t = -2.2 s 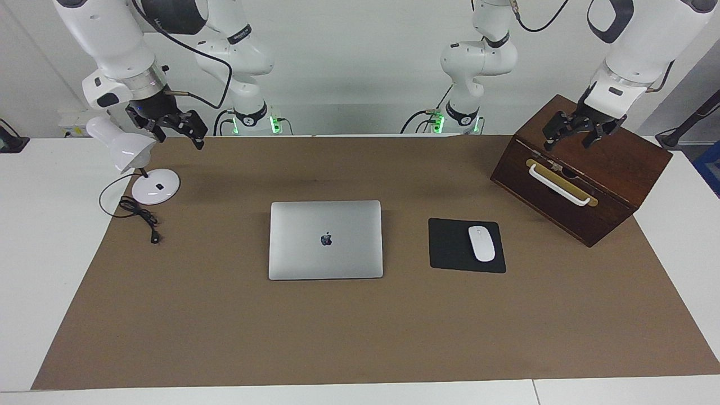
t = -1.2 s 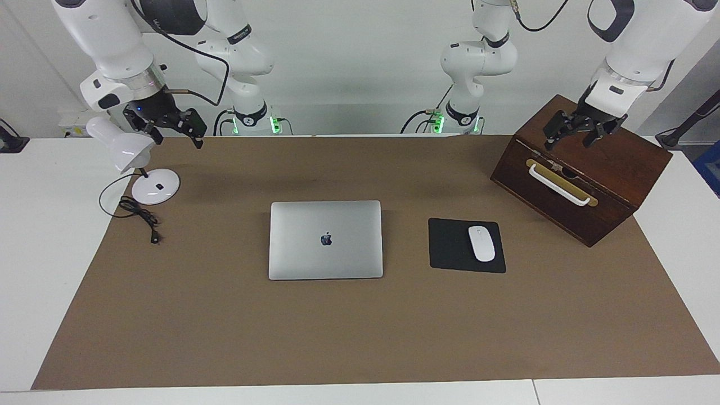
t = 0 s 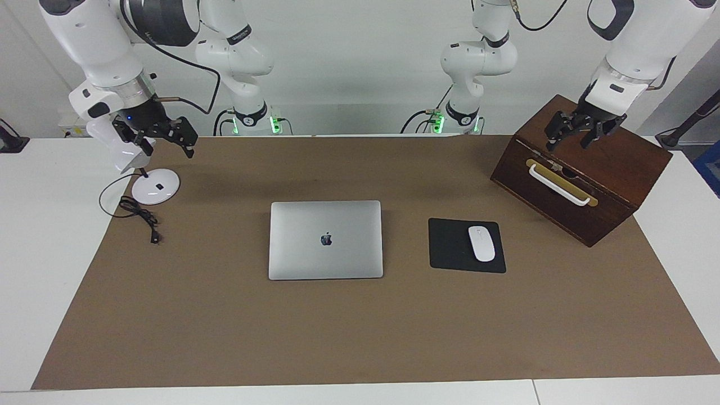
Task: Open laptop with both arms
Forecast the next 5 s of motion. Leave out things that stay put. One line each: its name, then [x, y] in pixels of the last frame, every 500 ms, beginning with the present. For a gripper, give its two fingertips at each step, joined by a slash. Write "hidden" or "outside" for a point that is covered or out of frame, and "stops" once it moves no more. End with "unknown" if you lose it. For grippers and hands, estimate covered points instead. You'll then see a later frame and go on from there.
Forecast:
robot's left gripper: [552, 148]/[582, 145] [566, 151]/[567, 151] [568, 153]/[569, 153] [554, 171]/[555, 171] [514, 185]/[515, 185] [471, 192]/[472, 192] [435, 197]/[435, 197] [405, 201]/[405, 201] [386, 204]/[386, 204] [381, 205]/[382, 205] [373, 212]/[374, 212]
robot's right gripper: [152, 153]/[190, 155] [152, 153]/[190, 155] [151, 154]/[189, 156] [144, 159]/[181, 162] [152, 177]/[187, 179] [177, 191]/[208, 191] [225, 193]/[255, 193] [244, 188]/[273, 184] [259, 184]/[287, 180] [290, 174]/[315, 171] [302, 174]/[324, 174]

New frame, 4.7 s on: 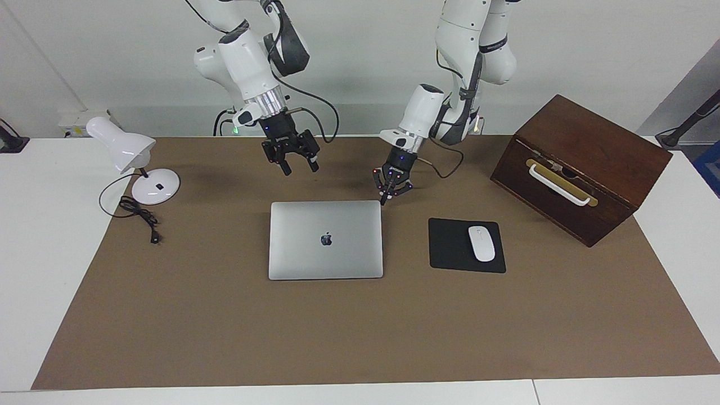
robot's left gripper: [378, 208]/[378, 208] [372, 214]/[372, 214] [370, 219]/[370, 220] stops
robot's right gripper: [294, 173]/[318, 172] [303, 176]/[326, 177] [304, 179]/[327, 181] [306, 186]/[329, 190] [304, 198]/[327, 202] [305, 206]/[327, 211] [306, 207]/[328, 211] [307, 209]/[330, 213] [312, 215]/[336, 218] [316, 221]/[340, 223] [315, 229]/[340, 230]

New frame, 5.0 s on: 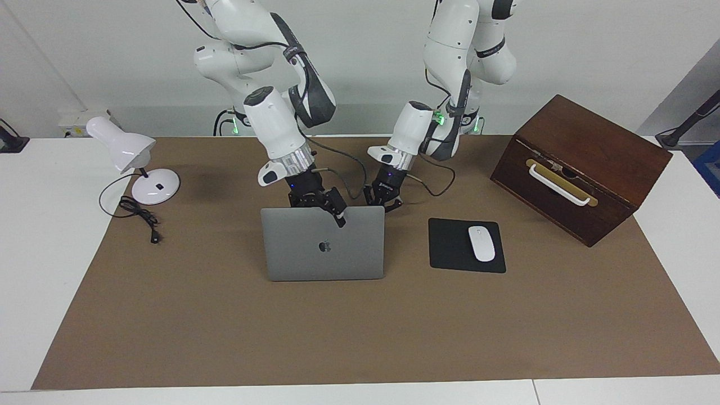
robot's left gripper: [372, 222]/[372, 222] [372, 222]/[372, 222] [372, 222]/[372, 222] [372, 222]/[372, 222] [372, 222]/[372, 222] [373, 224]/[373, 224] [379, 228]/[379, 228] [392, 214]/[392, 215] [425, 196]/[425, 196] [481, 184]/[481, 184] [508, 168]/[536, 170]
robot's right gripper: [314, 230]/[340, 230] [306, 245]/[333, 244] [296, 259]/[324, 258] [293, 264]/[320, 262] [293, 272]/[322, 268] [252, 294]/[286, 290] [227, 264]/[264, 260] [187, 202]/[230, 196] [144, 175]/[187, 168] [142, 170]/[181, 167] [179, 165]/[215, 166]

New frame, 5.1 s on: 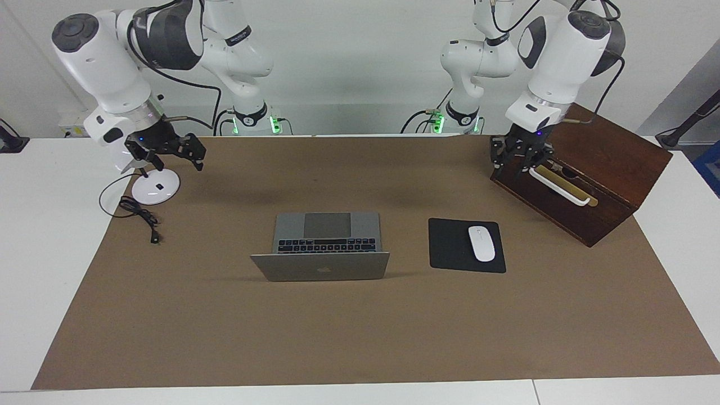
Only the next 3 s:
robot's left gripper: [514, 165]/[545, 166] [552, 156]/[586, 154] [564, 144]/[600, 142] [556, 153]/[591, 151] [553, 156]/[588, 153] stops
robot's right gripper: [183, 164]/[219, 165] [182, 164]/[218, 165] [178, 160]/[215, 161] [174, 150]/[212, 150] [173, 150]/[212, 150] [168, 148]/[207, 150] [166, 148]/[205, 150]

